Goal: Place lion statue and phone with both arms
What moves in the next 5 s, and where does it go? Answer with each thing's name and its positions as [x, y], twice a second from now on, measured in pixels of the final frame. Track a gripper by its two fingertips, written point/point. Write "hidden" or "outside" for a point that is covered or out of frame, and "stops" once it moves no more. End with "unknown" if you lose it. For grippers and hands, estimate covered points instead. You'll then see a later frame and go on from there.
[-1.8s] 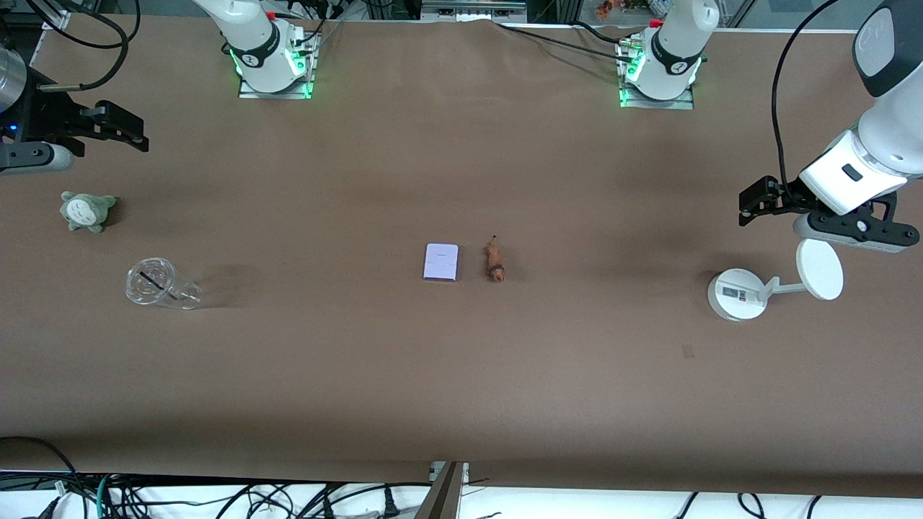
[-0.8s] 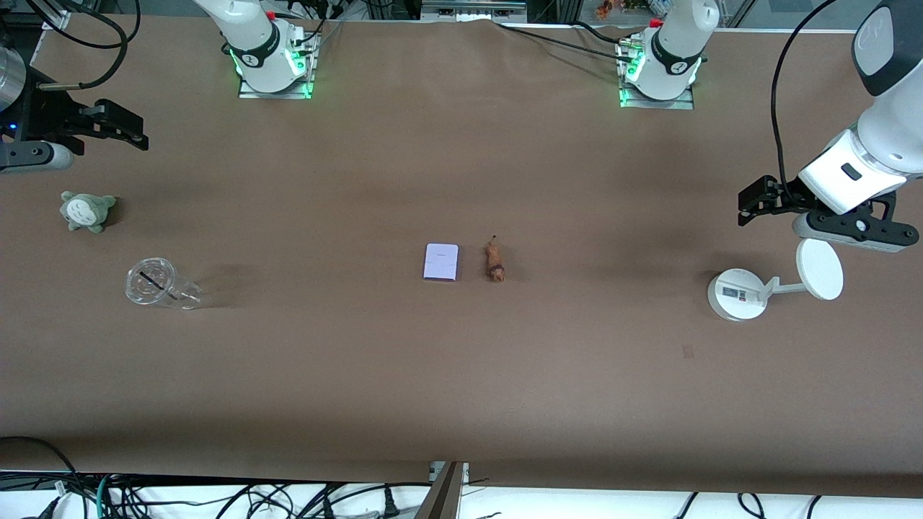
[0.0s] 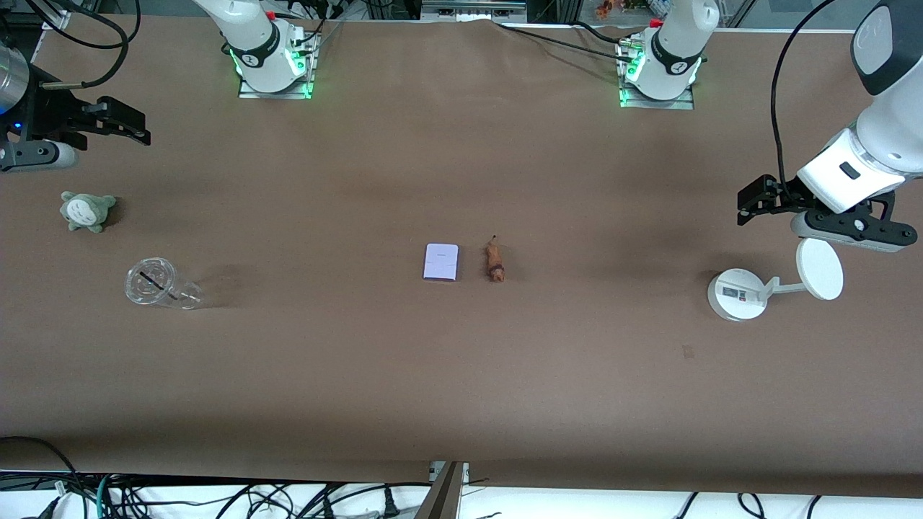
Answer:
robot's right gripper: [87, 144]/[146, 140] [87, 145]/[145, 141] [88, 146]/[146, 142] [94, 155]/[151, 151] [95, 156]/[152, 151] [99, 156]/[156, 151] [99, 156]/[156, 151] [104, 157]/[161, 152] [184, 167]/[240, 164] [255, 196]/[307, 196] [258, 203]/[310, 204]

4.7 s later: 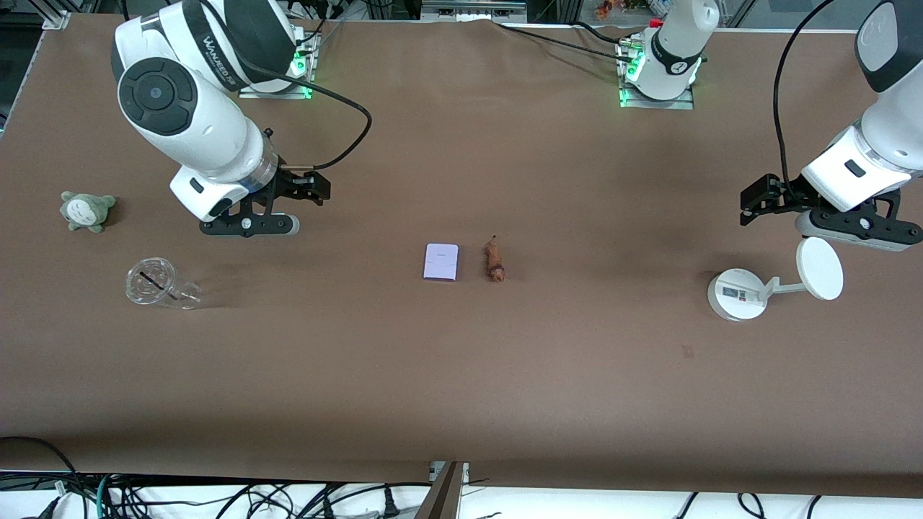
robot's left gripper: [744, 220]/[801, 231] [744, 220]/[801, 231] [723, 218]/[778, 232] [603, 254]/[650, 260] [517, 273]/[558, 275] [484, 265]/[523, 266] [485, 265]/[509, 266] [526, 284]/[541, 282] [605, 296]/[620, 292] [656, 303]/[672, 301] [664, 306]/[679, 306]
robot's right gripper: [266, 201]/[317, 201] [258, 204]/[310, 204] [258, 203]/[310, 204] [257, 204]/[309, 204] [257, 203]/[309, 204] [258, 203]/[309, 204] [258, 203]/[309, 204] [258, 203]/[310, 204] [279, 214]/[328, 214] [332, 237]/[377, 240] [374, 251]/[415, 255]

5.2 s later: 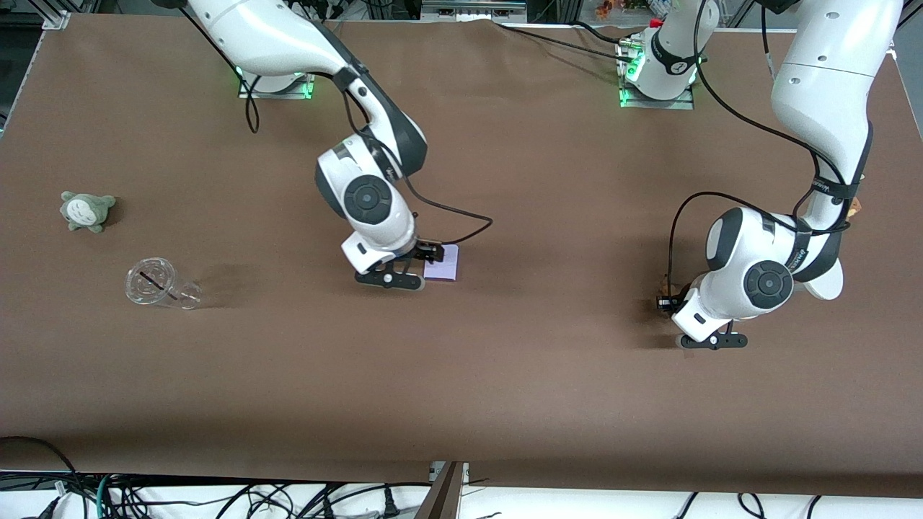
lavender folded phone: [441, 261] [441, 261] [441, 261] [441, 261] [417, 256] [353, 240] [282, 240] [264, 260] [248, 276] [242, 278] [239, 280]
robot's left gripper: [663, 307]/[680, 306] [667, 305]/[709, 304] [715, 263]/[770, 261] [737, 233]/[795, 231] [749, 225]/[807, 227] [741, 220]/[800, 222] stops
robot's right gripper: [392, 255]/[431, 260] [415, 261]/[452, 266] [419, 268]/[456, 271] [421, 270]/[456, 271] [406, 267]/[440, 268] [325, 243]/[366, 241] [258, 255]/[299, 250] [254, 275]/[290, 269] [228, 286]/[262, 282] [220, 290]/[252, 284] [219, 290]/[254, 284]

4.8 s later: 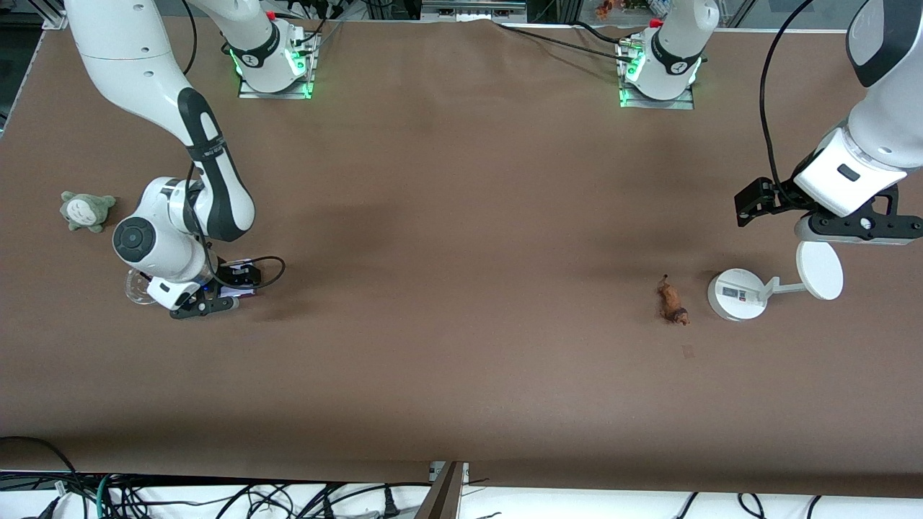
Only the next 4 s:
robot's right gripper: [220, 289]/[252, 284] [216, 292]/[254, 285] [186, 259]/[227, 251] [124, 192]/[176, 183] [85, 160]/[145, 151] [92, 168]/[151, 160] [104, 168]/[164, 159] [74, 166]/[135, 158] [82, 150]/[143, 142]

